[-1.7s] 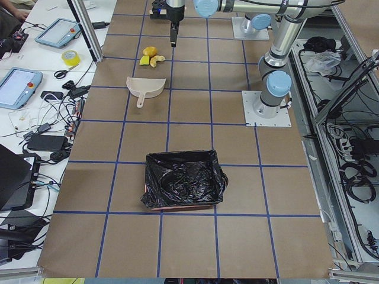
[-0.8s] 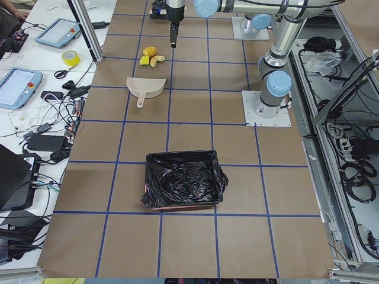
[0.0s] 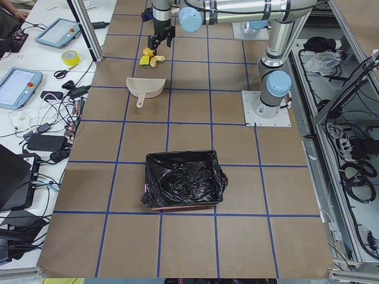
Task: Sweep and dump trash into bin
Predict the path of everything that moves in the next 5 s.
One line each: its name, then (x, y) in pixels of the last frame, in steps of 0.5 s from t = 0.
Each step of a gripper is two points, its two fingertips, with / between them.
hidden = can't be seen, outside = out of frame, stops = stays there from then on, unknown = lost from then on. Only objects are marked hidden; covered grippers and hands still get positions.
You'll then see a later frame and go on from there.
hand brush with black bristles: (164, 14) (164, 14) (164, 14) (164, 14) (164, 14) (164, 14) (164, 13) (163, 13) (161, 13) (160, 17) (161, 29)
robot's left gripper: (157, 54)/(168, 46) (145, 68)/(161, 64) (132, 78)/(149, 79) (128, 94)/(145, 94) (131, 101)/(147, 99) (134, 102)/(149, 100) (136, 103)/(149, 101) (139, 104)/(147, 102) (139, 102)/(145, 101) (138, 99)/(144, 99) (138, 98)/(144, 98)
robot's right gripper: outside outside (180, 8)/(179, 1) (179, 12)/(178, 6) (181, 14)/(180, 8) (182, 15)/(181, 11) (182, 14)/(181, 11) (181, 13)/(181, 11) (182, 10)/(182, 8) (178, 17)/(178, 14) (178, 33)/(178, 30)

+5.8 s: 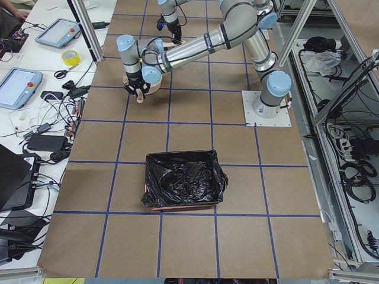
hand brush with black bristles: (163, 47) hidden hidden hidden hidden hidden hidden (145, 47) (135, 50) (137, 59) hidden
robot's right gripper: (180, 47)/(181, 45) (179, 54)/(180, 52) (179, 62)/(180, 59) (180, 73)/(180, 71) (180, 77)/(181, 74) (182, 72)/(183, 69) (173, 55)/(173, 52) (162, 43)/(162, 40) (154, 49)/(153, 46) (159, 60)/(158, 57) (165, 68)/(165, 66)

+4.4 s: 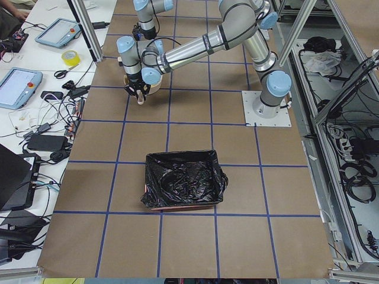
beige dustpan: (142, 85) (143, 85) (143, 85) (143, 84) (143, 84) (143, 84) (144, 85) (146, 90) (147, 94) (151, 103) (158, 119)
hand brush with black bristles: (137, 59) hidden hidden hidden hidden hidden hidden hidden hidden (160, 10) (161, 10)
orange-yellow bread roll: hidden hidden hidden hidden hidden hidden hidden hidden hidden (149, 93) (157, 107)
croissant: hidden hidden hidden hidden hidden hidden hidden hidden hidden (156, 102) (163, 119)
robot's left gripper: (139, 100)/(145, 99) (139, 100)/(145, 99) (139, 100)/(145, 99) (139, 99)/(145, 98) (139, 99)/(145, 98) (139, 98)/(145, 98) (138, 98)/(144, 98) (136, 101)/(142, 101) (137, 110)/(143, 110) (142, 118)/(149, 118) (148, 135)/(155, 135)
robot's right gripper: (158, 58)/(157, 56) (164, 67)/(164, 65) (168, 72)/(168, 70) (168, 70)/(168, 67) (170, 66)/(169, 63) (167, 59)/(167, 56) (159, 36)/(160, 34) (168, 15)/(169, 13) (175, 8)/(175, 6) (178, 9)/(178, 7) (180, 10)/(180, 8)

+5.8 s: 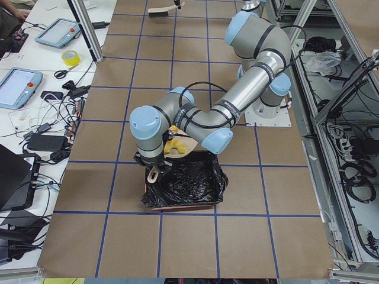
beige dustpan: (171, 146) (172, 156) (173, 165) (174, 172) (175, 175) (176, 176) (178, 178) (179, 179) stops
orange-yellow bread roll: (169, 131) (172, 142) (174, 153) (176, 160) (178, 164) (180, 165) (183, 167) (186, 166) (189, 165) stops
yellow sponge: hidden hidden (159, 160) (159, 160) (162, 161) (166, 160) (171, 160) (174, 161) (177, 162) stops
croissant: (175, 146) (173, 158) (172, 169) (171, 177) (171, 179) (173, 180) (175, 180) (180, 180) (186, 179) (190, 179) (190, 181)
robot's left gripper: (152, 171)/(160, 174) (147, 179)/(154, 182) (143, 186)/(150, 191) (138, 189)/(144, 194) (138, 189)/(143, 195) (141, 185)/(146, 191) (142, 180)/(147, 186) (144, 177)/(149, 183) (149, 175)/(153, 180) (148, 172)/(152, 178) (142, 170)/(147, 176)
robot's right gripper: (180, 10)/(180, 8) (180, 10)/(180, 8) (180, 11)/(180, 9) (180, 12)/(180, 10) (180, 13)/(180, 10) (180, 13)/(180, 8) (178, 11)/(179, 4) outside outside outside outside

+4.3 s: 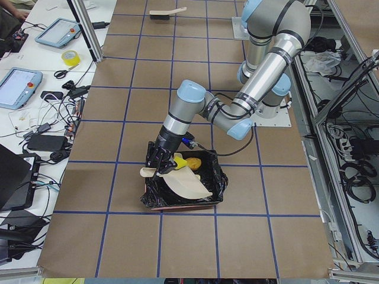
beige dustpan: (182, 180) (182, 179) (182, 178) (182, 177) (185, 173) (189, 169) (190, 168) (185, 156) (177, 136) (169, 117) (159, 105)
yellow sponge: (179, 163) (179, 163) (179, 163) (179, 163) hidden hidden hidden hidden hidden (192, 173) (192, 173)
robot's left gripper: (149, 173)/(153, 179) (145, 171)/(150, 177) (142, 167)/(147, 173) (152, 159)/(157, 164) (158, 151)/(164, 156) (164, 148)/(170, 152) (165, 147)/(171, 150) (157, 153)/(163, 158) (145, 143)/(150, 149) (139, 115)/(145, 120) (136, 100)/(143, 103)

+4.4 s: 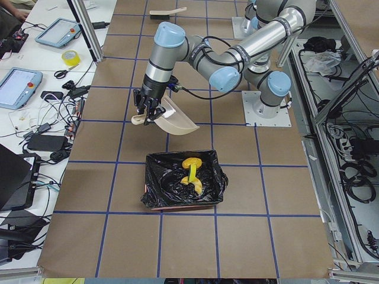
beige dustpan: (171, 119) (160, 107) (150, 94) (142, 85) (142, 87) stops
robot's left gripper: (139, 118)/(145, 123) (136, 100)/(143, 103) (137, 100)/(143, 101) (136, 102)/(142, 103) (138, 105)/(144, 104) (140, 104)/(146, 103) (141, 103)/(147, 103) (139, 101)/(149, 100) (144, 81)/(155, 80) (154, 61)/(167, 59) (163, 50)/(178, 43)

